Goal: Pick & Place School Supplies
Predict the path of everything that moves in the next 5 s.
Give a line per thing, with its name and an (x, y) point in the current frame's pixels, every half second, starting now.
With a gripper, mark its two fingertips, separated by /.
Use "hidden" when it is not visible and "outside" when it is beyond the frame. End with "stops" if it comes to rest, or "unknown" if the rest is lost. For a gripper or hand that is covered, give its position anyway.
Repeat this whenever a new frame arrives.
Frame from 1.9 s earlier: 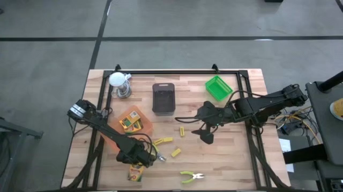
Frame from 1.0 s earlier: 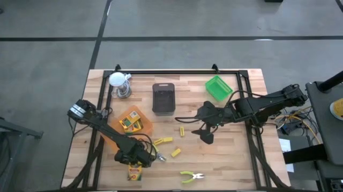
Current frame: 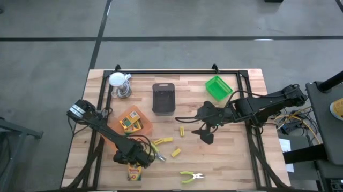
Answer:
yellow crayon box: (135, 172) (135, 172) (135, 172) (135, 172) (136, 173) (140, 176) (148, 171) hidden hidden hidden hidden
robot's left gripper: (127, 164)/(141, 166) (128, 165)/(142, 166) (129, 165)/(142, 166) (130, 165)/(141, 166) (130, 166)/(142, 167) (134, 168)/(146, 170) (145, 162)/(156, 165) (144, 140)/(154, 147) (131, 130)/(141, 138) (127, 126)/(136, 134) (125, 124)/(134, 132)

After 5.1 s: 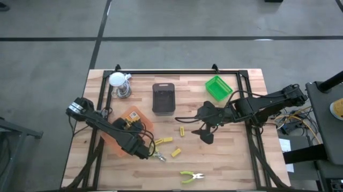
robot's left gripper: (125, 124)/(134, 133) (126, 126)/(135, 135) (128, 128)/(136, 137) (128, 130)/(136, 138) (129, 129)/(137, 138) (129, 128)/(138, 138) (130, 123)/(140, 133) (140, 121)/(152, 129) (150, 125)/(160, 130) (158, 125)/(166, 132) (162, 124)/(167, 135)

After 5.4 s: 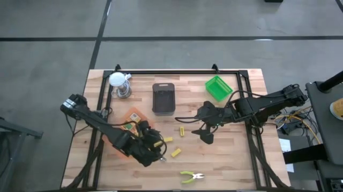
robot's left gripper: (160, 131)/(164, 141) (154, 141)/(158, 151) (154, 140)/(156, 150) (161, 137)/(161, 148) (164, 143)/(162, 154) (166, 145)/(163, 156) (165, 147)/(163, 157) (162, 150)/(160, 160) (161, 151)/(158, 160) stops

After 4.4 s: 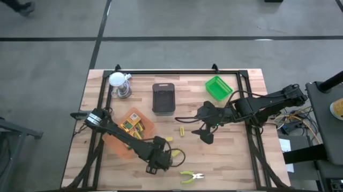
robot's left gripper: (160, 152)/(157, 162) (159, 153)/(156, 163) (159, 152)/(157, 162) (159, 151)/(157, 161) (158, 150)/(157, 160) (158, 150)/(157, 160) (158, 151)/(158, 157) (159, 152)/(158, 155) (160, 151)/(159, 154) (163, 147)/(163, 151) (161, 117)/(163, 121)

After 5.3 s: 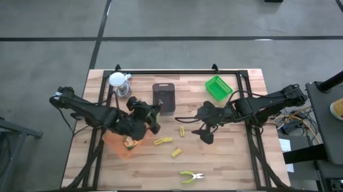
green-handled pliers: (156, 110) (157, 97) (159, 91) (160, 96) (161, 100) (161, 102) (161, 104) stops
robot's left gripper: (157, 105)/(160, 108) (156, 88)/(159, 90) (160, 81)/(163, 83) (163, 87)/(166, 89) (162, 93)/(165, 94) (164, 93)/(166, 94) (164, 97)/(167, 98) (163, 100)/(166, 102) (163, 101)/(167, 103) stops

